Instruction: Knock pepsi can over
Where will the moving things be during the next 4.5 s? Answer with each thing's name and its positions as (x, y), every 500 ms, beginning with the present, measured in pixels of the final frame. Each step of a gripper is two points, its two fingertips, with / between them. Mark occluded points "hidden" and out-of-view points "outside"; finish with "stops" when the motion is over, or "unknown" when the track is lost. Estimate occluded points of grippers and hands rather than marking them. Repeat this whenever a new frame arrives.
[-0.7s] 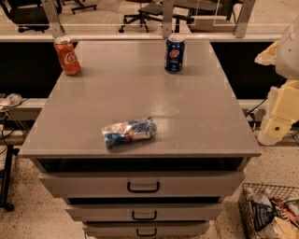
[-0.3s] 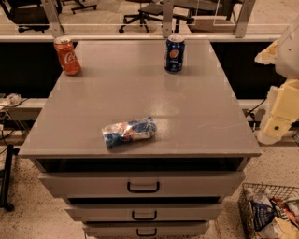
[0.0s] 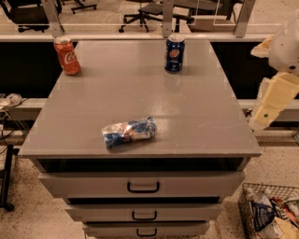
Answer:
blue Pepsi can: (175, 54) (175, 54) (175, 54) (175, 54) (175, 54) (175, 54) (169, 57) (160, 67) (151, 85) (149, 84)
robot gripper with yellow fingers: (255, 126)/(253, 52) (237, 102)/(244, 43) (221, 85)/(235, 38) (204, 79)/(222, 41) (187, 76)/(206, 44) (174, 75)/(189, 46) (165, 74)/(177, 46) (162, 73)/(169, 44) (164, 70)/(166, 41) (167, 71)/(168, 41)

